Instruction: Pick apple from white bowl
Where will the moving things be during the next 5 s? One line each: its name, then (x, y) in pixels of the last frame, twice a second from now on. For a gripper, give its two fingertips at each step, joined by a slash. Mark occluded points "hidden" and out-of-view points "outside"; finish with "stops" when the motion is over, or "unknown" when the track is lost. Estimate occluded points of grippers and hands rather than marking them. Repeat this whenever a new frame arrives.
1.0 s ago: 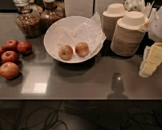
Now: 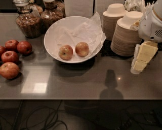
robot gripper: (135, 73)/(130, 28) (124, 69)/(121, 25) (98, 60)/(100, 19) (88, 59)/(90, 19) (81, 58)/(84, 20) (78, 55)/(82, 21) (76, 54)/(81, 22) (77, 56)/(81, 27) (78, 59)/(84, 34) (79, 61)/(84, 37) (79, 59)/(83, 41)

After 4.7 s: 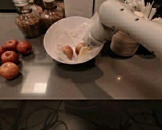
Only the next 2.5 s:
red-yellow apple: (82, 50) (82, 49) (82, 49) (81, 49) (80, 47) (78, 43)
robot gripper: (79, 61)/(84, 38) (79, 57)/(82, 43) (79, 56)/(81, 45) (78, 56)/(81, 44) (78, 55)/(79, 40) (76, 51)/(78, 36)

